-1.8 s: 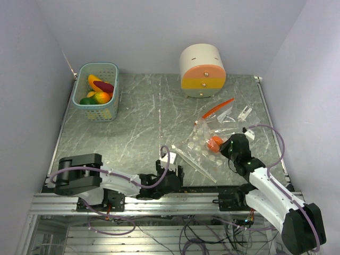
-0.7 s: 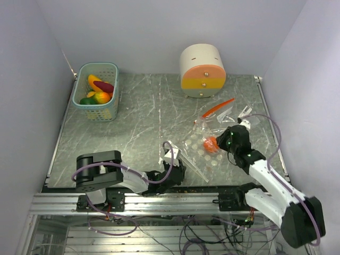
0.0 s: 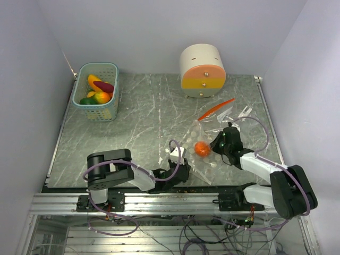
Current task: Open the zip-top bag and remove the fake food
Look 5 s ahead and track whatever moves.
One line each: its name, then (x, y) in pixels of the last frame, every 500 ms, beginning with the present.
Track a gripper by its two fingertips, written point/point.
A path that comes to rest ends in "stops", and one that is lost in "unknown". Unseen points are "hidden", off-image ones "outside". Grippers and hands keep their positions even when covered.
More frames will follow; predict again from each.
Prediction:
orange fake fruit: (202, 149) (199, 150) (198, 151) (197, 152) (196, 152) (192, 154) (192, 154) (194, 153) (195, 155) (196, 158) (198, 163)
clear polka-dot zip-top bag: (199, 152) (199, 153) (198, 153) (198, 154) (197, 155) (196, 158) (195, 159) stops
robot's left gripper: (186, 164)/(190, 165) (183, 161)/(192, 163) (183, 161)/(192, 162) (181, 160)/(193, 162) (178, 160)/(188, 161) (180, 159)/(182, 159) (179, 157)/(181, 158) (180, 157)/(182, 157) (180, 157)/(183, 157) (180, 158)/(186, 159) (180, 160)/(189, 163)
robot's right gripper: (209, 145)/(211, 145) (209, 141)/(210, 142) (205, 138)/(207, 139) (201, 148)/(202, 149) (203, 139)/(210, 141) (185, 164)/(197, 162) (191, 164)/(192, 163) (191, 147)/(204, 146) (200, 146)/(201, 146) (198, 145)/(199, 145) (203, 150)/(204, 150)

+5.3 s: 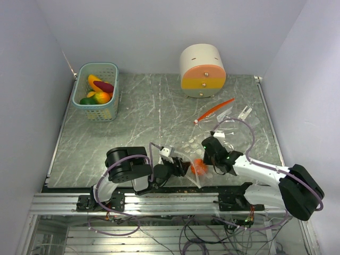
orange fake fruit: (199, 167) (198, 173) (197, 172) (198, 172) (199, 172) (200, 172) (200, 172) (201, 173) (202, 175) stops
clear polka-dot zip-top bag: (195, 161) (193, 164) (193, 163) (194, 163) (195, 163) (195, 163) (195, 164) (196, 164) (198, 164) (201, 165) (203, 165)
robot's left gripper: (182, 160)/(190, 163) (177, 163)/(187, 168) (174, 168)/(181, 171) (181, 172)/(181, 172) (188, 174)/(190, 175) (182, 168)/(185, 168) (186, 166)/(190, 166) (189, 163)/(195, 164) (192, 163)/(201, 166) (197, 173)/(207, 179) (200, 172)/(210, 178)
robot's right gripper: (204, 157)/(205, 157) (197, 158)/(197, 158) (199, 155)/(200, 156) (201, 157)/(202, 157) (201, 156)/(202, 156) (202, 158)/(203, 158) stops

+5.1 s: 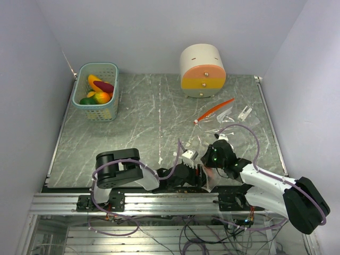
orange fake fruit: (205, 175) (184, 162) (155, 137) (124, 112) (106, 97) hidden (104, 99) stops
clear polka-dot zip-top bag: (203, 165) (200, 164) (199, 164) (198, 164) (198, 165) (197, 153) (196, 136) (196, 133) stops
purple fake sweet potato: (104, 86) (104, 86) hidden hidden hidden hidden (112, 87) stops
robot's left gripper: (200, 172)/(210, 177) (182, 164)/(192, 169) (141, 123)/(155, 122) (99, 91)/(112, 85) (97, 93)/(113, 85) (136, 115)/(151, 115) (132, 135)/(146, 134) (125, 139)/(141, 137) (124, 140)/(140, 138) stops
robot's right gripper: (201, 159)/(202, 159) (203, 157)/(204, 157) (201, 156)/(202, 156) (201, 156)/(201, 156) (200, 156)/(201, 156) (199, 150)/(200, 150) (200, 118)/(204, 119) (205, 123)/(223, 126) (208, 130)/(226, 133) stops

